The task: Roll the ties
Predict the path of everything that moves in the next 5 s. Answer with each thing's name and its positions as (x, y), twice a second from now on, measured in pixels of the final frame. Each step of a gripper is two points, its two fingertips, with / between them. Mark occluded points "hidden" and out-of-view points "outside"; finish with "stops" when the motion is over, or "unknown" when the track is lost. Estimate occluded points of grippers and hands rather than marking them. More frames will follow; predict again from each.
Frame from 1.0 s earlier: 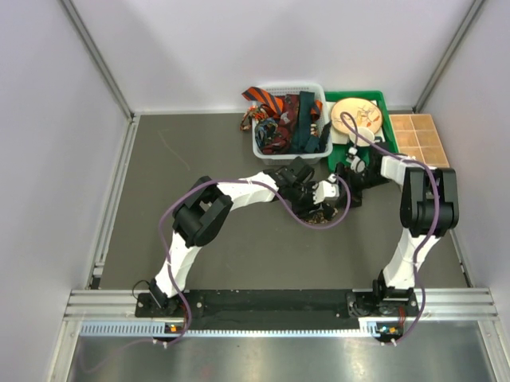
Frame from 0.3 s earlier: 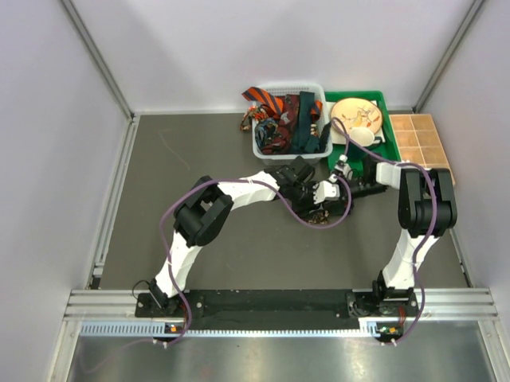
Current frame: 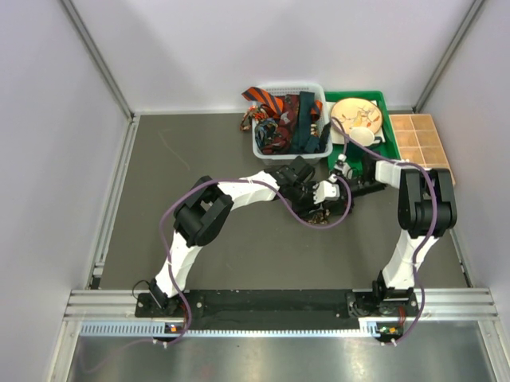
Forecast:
rolled dark patterned tie: (318, 214) (317, 214) (315, 213) (315, 213) (343, 195) (408, 165) (447, 160) (443, 166) (438, 171) stops
robot's left gripper: (310, 209)/(311, 219) (310, 209)/(311, 219) (310, 209)/(311, 219) (308, 205)/(310, 225) (290, 199)/(294, 222) (265, 202)/(272, 222) (262, 207)/(270, 226) (261, 209)/(268, 229) (259, 212)/(267, 231) (259, 213)/(267, 232) (258, 217)/(266, 236)
robot's right gripper: (315, 207)/(324, 215) (316, 209)/(325, 214) (314, 206)/(318, 209) (317, 207)/(317, 207) (334, 208)/(334, 208) (436, 147)/(436, 147) (454, 158)/(454, 158) (447, 165)/(447, 165) (443, 172)/(443, 172) (448, 166)/(448, 166) (442, 170)/(442, 170)

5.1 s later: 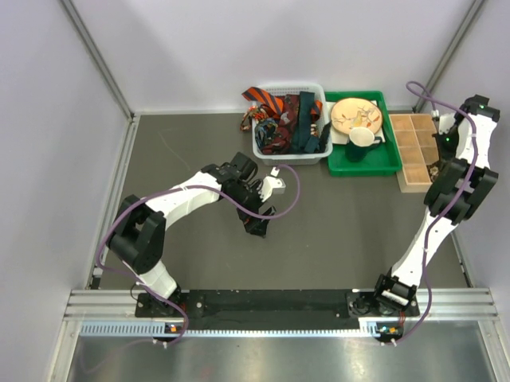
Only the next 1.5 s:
robot's left gripper: (258, 217)/(266, 236) (258, 219)/(266, 238) (257, 216)/(265, 234) (231, 164)/(249, 175)
robot's right gripper: (442, 170)/(442, 170) (440, 174)/(440, 174) (438, 168)/(453, 166) (425, 122)/(459, 115)

